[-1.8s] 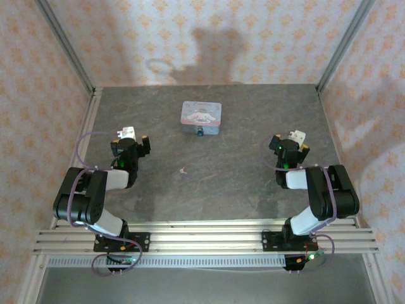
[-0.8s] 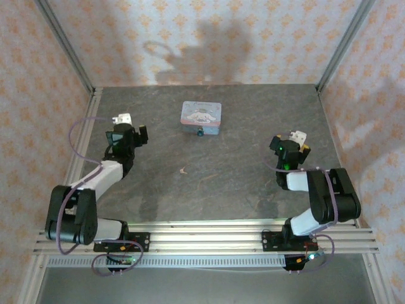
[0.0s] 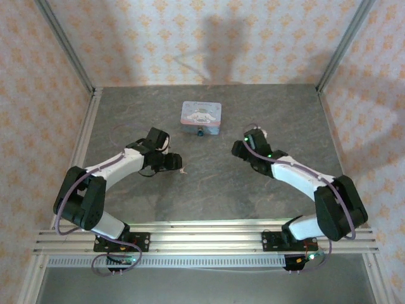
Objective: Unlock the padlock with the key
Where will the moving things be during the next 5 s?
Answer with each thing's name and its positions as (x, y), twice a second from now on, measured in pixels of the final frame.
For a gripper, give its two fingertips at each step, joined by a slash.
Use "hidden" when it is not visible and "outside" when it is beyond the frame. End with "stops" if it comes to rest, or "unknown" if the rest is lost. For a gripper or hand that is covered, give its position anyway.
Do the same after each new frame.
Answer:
robot's left gripper: (168, 166)/(179, 165) (179, 168)/(186, 169) (177, 168)/(184, 170) (178, 170)/(185, 171) (177, 169)/(182, 170) (177, 169)/(181, 170) (178, 168)/(180, 169) (179, 168)/(179, 168) (179, 168)/(179, 168) (181, 168)/(181, 168) (183, 165)/(183, 165)
robot's right gripper: (238, 147)/(251, 151) (225, 160)/(239, 163) (226, 160)/(240, 164) (226, 160)/(240, 164) (226, 160)/(240, 164) (226, 161)/(240, 164) (228, 160)/(242, 164) (229, 158)/(243, 163) (230, 159)/(244, 164) (231, 161)/(244, 166) (228, 157)/(239, 163)

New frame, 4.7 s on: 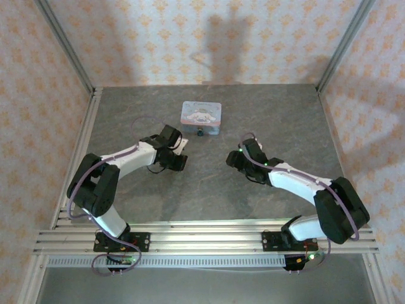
small metal keys on a ring: hidden hidden hidden (185, 165) (193, 149) (202, 140) hidden (216, 171) stops
robot's left gripper: (182, 166)/(183, 166) (183, 165)/(183, 165) (184, 165)/(184, 165) (186, 160)/(186, 160) (192, 144)/(192, 144) (203, 136)/(203, 136) (208, 137)/(208, 137) (205, 141)/(205, 141) (203, 162)/(206, 164) (206, 169)/(206, 169) (208, 168)/(208, 168)
robot's right gripper: (231, 159)/(243, 164) (226, 156)/(237, 162) (222, 157)/(231, 163) (221, 152)/(229, 158) (217, 141)/(222, 146) (214, 134)/(217, 137) (215, 132)/(217, 135) (223, 137)/(226, 140) (232, 163)/(236, 167) (225, 168)/(228, 172) (224, 169)/(227, 172)

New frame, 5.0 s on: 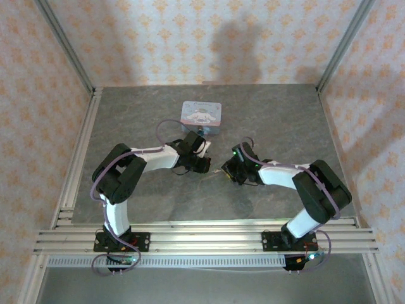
small metal keys on a ring: (216, 171) (216, 171) (216, 171) (216, 171) (216, 171) (216, 171) (216, 171) (216, 171) (214, 168) (211, 166) (208, 155)
robot's left gripper: (208, 168)/(208, 168) (208, 168)/(208, 168) (208, 168)/(208, 169) (208, 169)/(208, 169) (208, 169)/(208, 169) (208, 169)/(208, 169) (208, 169)/(208, 169) (208, 169)/(208, 169) (208, 169)/(208, 169) (208, 169)/(208, 169) (191, 155)/(196, 155)
robot's right gripper: (224, 169)/(227, 172) (222, 168)/(226, 172) (217, 164)/(220, 168) (221, 166)/(224, 170) (220, 166)/(223, 170) (219, 168)/(222, 172) (219, 168)/(222, 172) (220, 169)/(222, 171) (216, 163)/(217, 164) (216, 161)/(217, 162) (210, 141)/(210, 141)

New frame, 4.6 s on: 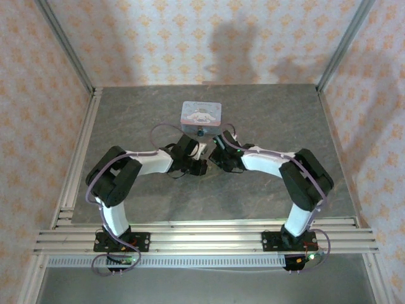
small metal keys on a ring: (210, 166) (207, 152) (204, 138) (201, 127) (202, 130) (202, 136) (201, 140) (200, 140) (200, 142) stops
robot's left gripper: (206, 170)/(206, 170) (187, 147)/(194, 148) (188, 128)/(194, 129) (194, 130)/(198, 129) (204, 133)/(205, 133) (203, 135)/(203, 135) (203, 139)/(203, 139) (203, 139)/(203, 140) (203, 139)/(203, 139) (204, 143)/(205, 143) (202, 145)/(204, 146)
robot's right gripper: (215, 159)/(216, 159) (208, 136)/(208, 136) (206, 123)/(206, 123) (205, 119)/(205, 120) (204, 121)/(204, 121) (205, 123)/(207, 124) (208, 132)/(213, 134) (202, 134)/(205, 135) (203, 132)/(206, 134) (204, 132)/(206, 133) (203, 135)/(203, 135)

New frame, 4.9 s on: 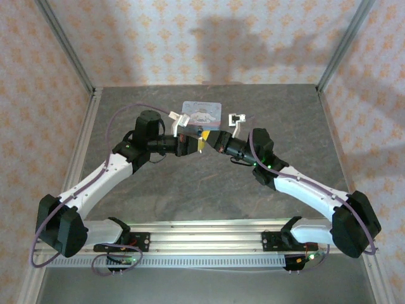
small metal keys on a ring: (201, 144) (197, 140) (194, 135) (190, 130) (191, 129) (191, 130) (189, 131) (184, 136) hidden hidden hidden
robot's left gripper: (204, 145)/(204, 145) (181, 138)/(194, 143) (184, 133)/(188, 135) (186, 130)/(188, 131) (187, 129)/(189, 130) (189, 130)/(190, 130) (189, 131)/(189, 131) (185, 137)/(185, 137) (174, 144)/(174, 144) (163, 129)/(163, 129) (166, 125)/(166, 125)
robot's right gripper: (203, 134)/(203, 134) (195, 130)/(195, 130) (191, 129)/(191, 129) (193, 122)/(193, 122) (192, 121)/(192, 121) (190, 123)/(190, 123) (191, 122)/(191, 122) (193, 124)/(199, 123) (196, 131)/(207, 132) (198, 134)/(209, 135) (197, 132)/(206, 133)

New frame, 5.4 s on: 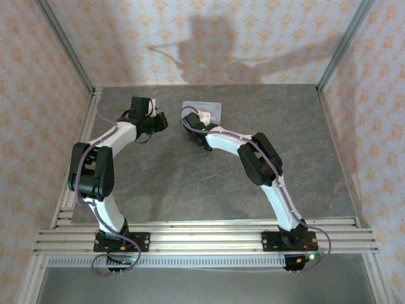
small metal keys on a ring: hidden hidden hidden (182, 168) (186, 165) (189, 159) (190, 154) (191, 152) (192, 152) stops
light blue cartoon tin box: (201, 118) (200, 117) (201, 122) (201, 130) (199, 136) stops
robot's left gripper: (166, 123)/(166, 123) (166, 125)/(166, 125) (164, 142)/(164, 142) (176, 167)/(176, 167) (185, 169)/(185, 169) (188, 162)/(188, 162) (187, 157)/(187, 157) (190, 156)/(190, 156) (191, 156)/(191, 156) (191, 154)/(191, 154) (190, 153)/(190, 153)
robot's right gripper: (197, 133)/(205, 134) (198, 133)/(203, 133) (201, 138)/(204, 138) (202, 146)/(205, 147) (198, 151)/(200, 151) (196, 149)/(198, 150) (197, 148)/(199, 149) (196, 148)/(198, 149) (196, 148)/(197, 149) (195, 146)/(196, 146) (195, 145)/(195, 145)

